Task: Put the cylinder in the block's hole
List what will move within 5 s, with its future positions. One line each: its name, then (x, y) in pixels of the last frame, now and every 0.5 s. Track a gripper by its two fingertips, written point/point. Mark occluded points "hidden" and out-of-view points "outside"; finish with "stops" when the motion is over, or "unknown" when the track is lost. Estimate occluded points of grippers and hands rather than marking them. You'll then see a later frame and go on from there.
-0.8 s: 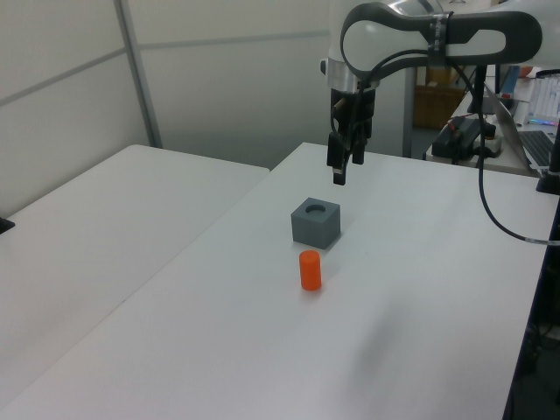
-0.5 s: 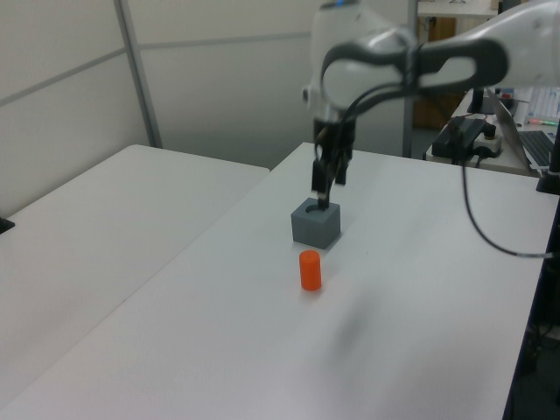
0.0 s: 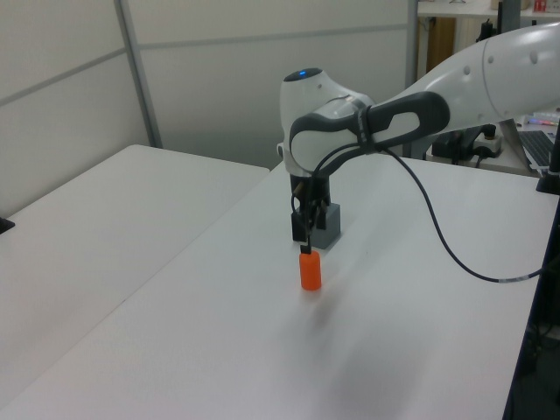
orange cylinder: (310, 270) (310, 270) (310, 270) (310, 270) (308, 270) (298, 238) (309, 205) (316, 190) (319, 197) stops
gripper: (321, 229)/(307, 252) (318, 242)/(304, 266) (314, 244)/(302, 269) (316, 249)/(305, 274) (313, 256)/(306, 270) (304, 226)/(296, 239) (325, 186)/(314, 196) (325, 181)/(314, 191) (325, 185)/(314, 195) (328, 190)/(318, 200) (330, 170)/(309, 188)

